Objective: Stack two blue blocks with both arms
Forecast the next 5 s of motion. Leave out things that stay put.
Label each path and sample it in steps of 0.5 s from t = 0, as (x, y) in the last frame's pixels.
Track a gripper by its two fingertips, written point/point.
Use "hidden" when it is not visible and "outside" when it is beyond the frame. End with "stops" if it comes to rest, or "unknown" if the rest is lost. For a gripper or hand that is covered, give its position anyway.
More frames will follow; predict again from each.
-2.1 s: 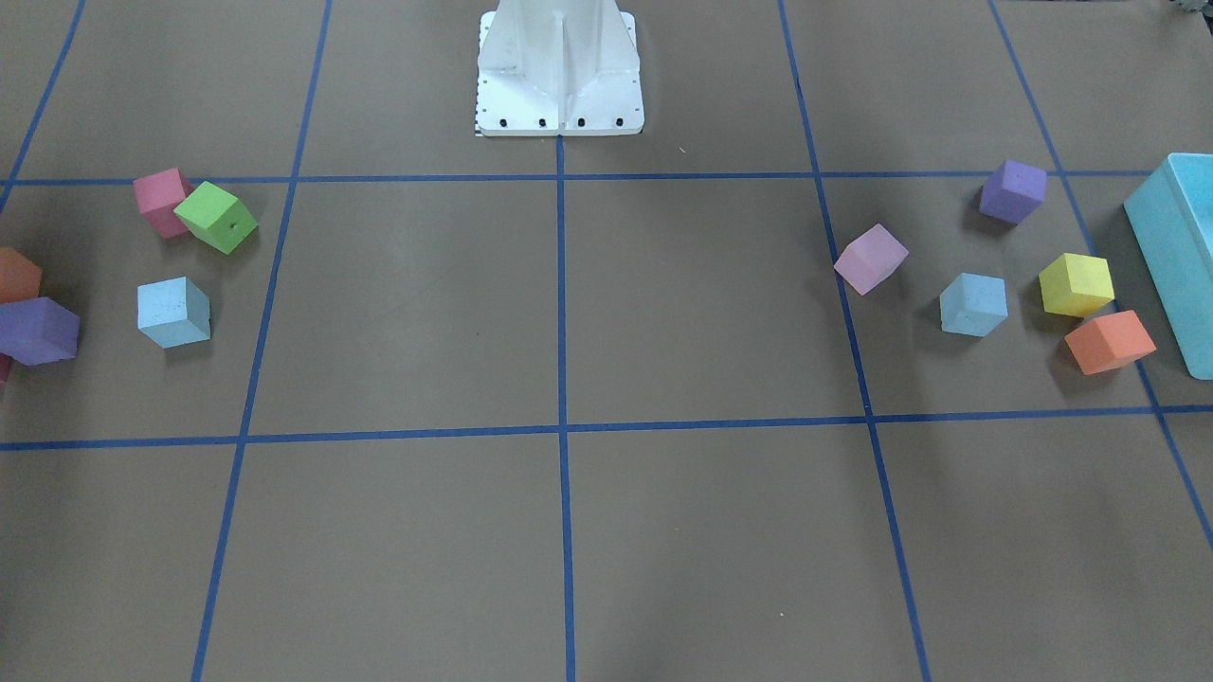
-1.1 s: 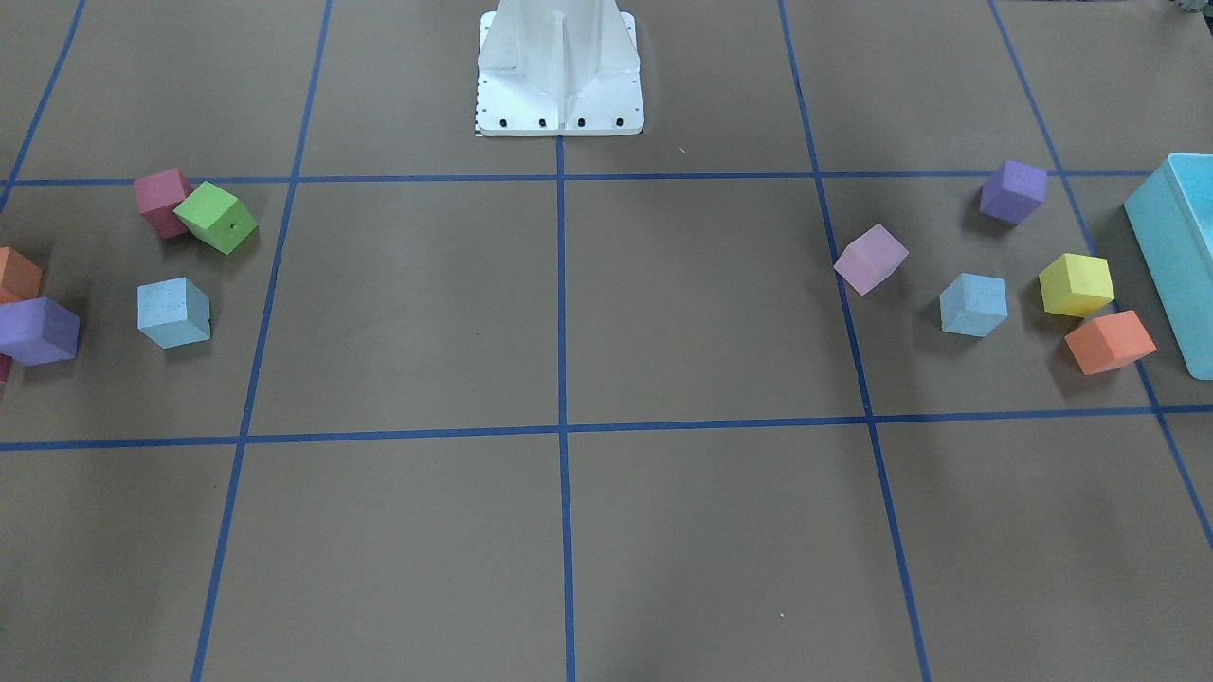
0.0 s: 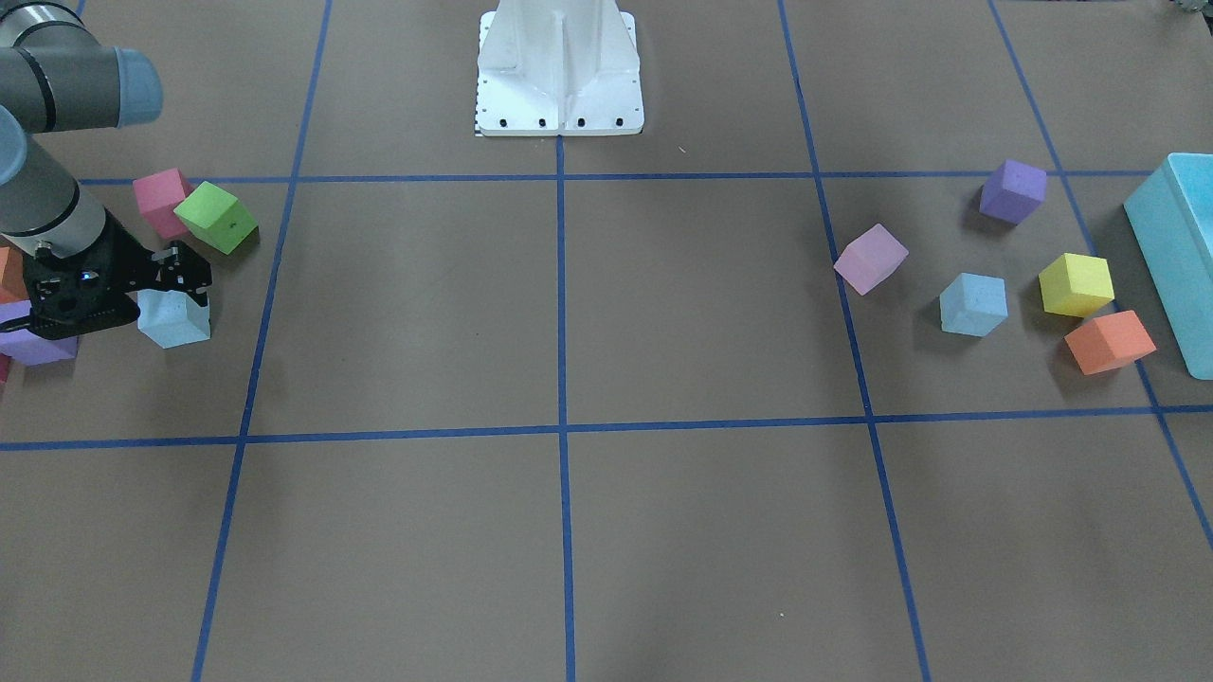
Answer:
light blue block: (174, 313) (174, 313) (174, 313) (177, 314) (195, 316) (235, 319) (307, 311) (414, 291) (487, 280) (529, 275) (543, 276)
robot's left gripper: outside outside outside outside outside outside outside/(1200, 310) (1131, 343)/(1064, 339) (1037, 341)/(975, 338) (998, 326)/(938, 324) (1007, 305)/(947, 299)
robot's right gripper: (202, 304)/(126, 321) (204, 311)/(132, 331) (203, 310)/(131, 331) (209, 308)/(142, 328) (204, 313)/(160, 327) (235, 315)/(194, 329) (351, 315)/(309, 326) (460, 291)/(419, 300) (521, 285)/(481, 292) (565, 284)/(526, 288) (573, 283)/(535, 286)

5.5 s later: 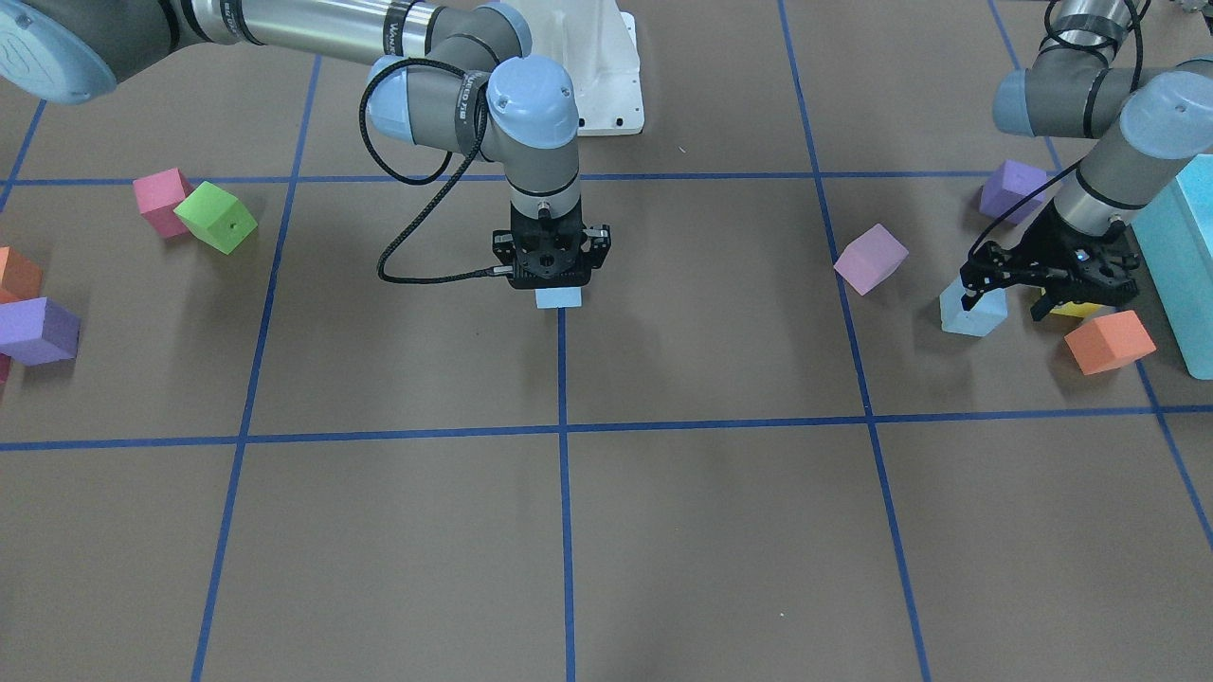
light blue block: (972, 305) (972, 305) (972, 305) (972, 305) (972, 305) (972, 305) (972, 305) (972, 305) (963, 306) (928, 309) (818, 294)
robot's left gripper: (1032, 317)/(967, 306) (1035, 318)/(970, 307) (1035, 318)/(969, 307) (1035, 316)/(969, 306) (1028, 315)/(963, 305) (1019, 314)/(955, 304) (1007, 323)/(950, 314) (998, 326)/(951, 319) (984, 327)/(945, 321) (933, 329)/(894, 323) (875, 310)/(830, 306)
robot's right gripper: (578, 289)/(540, 291) (579, 294)/(540, 296) (590, 292)/(525, 294) (576, 311)/(507, 315) (477, 371)/(397, 378) (233, 422)/(139, 434) (3, 440)/outside outside outside outside outside

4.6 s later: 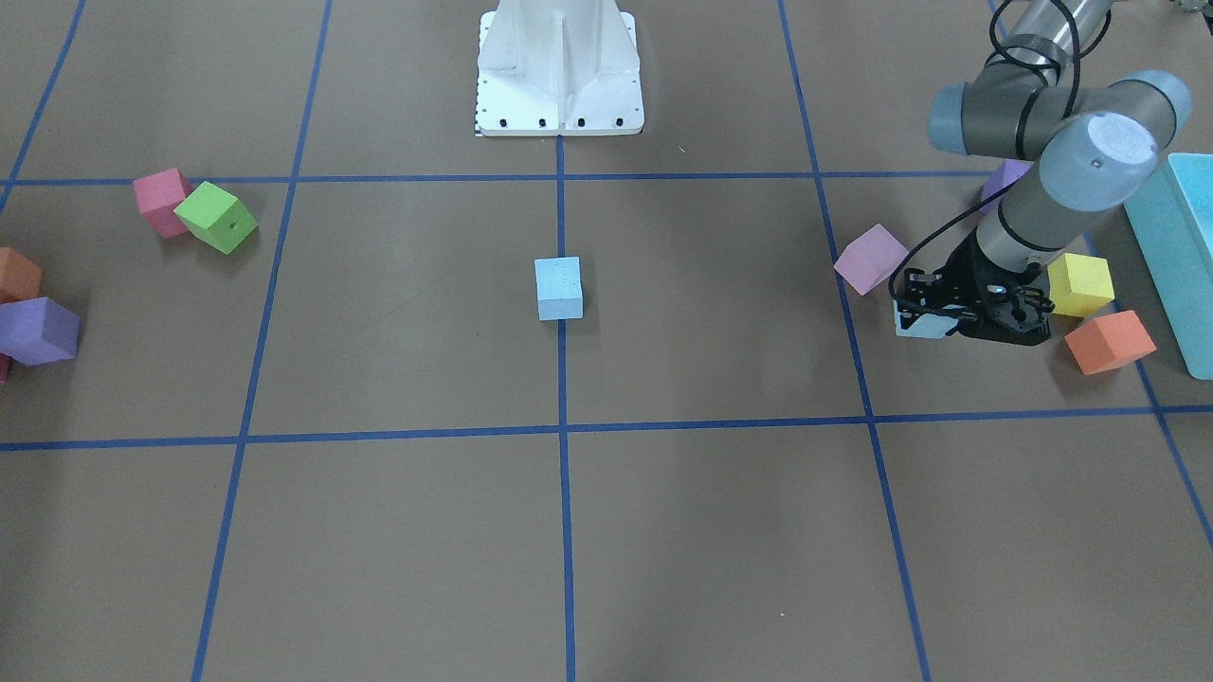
light blue block: (925, 309) (806, 293) (687, 277) hidden hidden hidden hidden hidden hidden hidden hidden
robot's left gripper: (926, 328)/(885, 322) (863, 308)/(818, 304) (717, 285)/(673, 285) (621, 281)/(579, 282) (588, 280)/(547, 281) (588, 281)/(549, 283) (586, 285)/(545, 286) (587, 285)/(546, 286) (600, 282)/(542, 284) (595, 267)/(527, 266) (677, 264)/(597, 257)

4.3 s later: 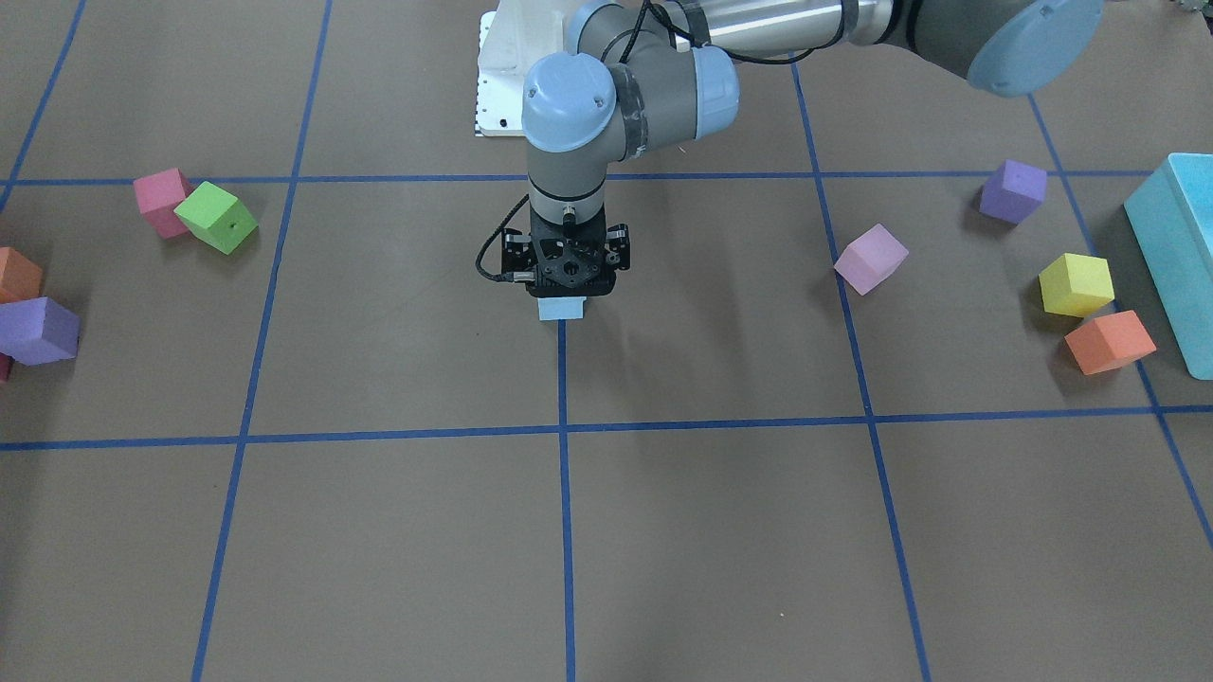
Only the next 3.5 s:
robot's left gripper: (600, 277)/(534, 278) (608, 256)/(535, 252) (880, 314)/(790, 300) outside outside outside outside outside

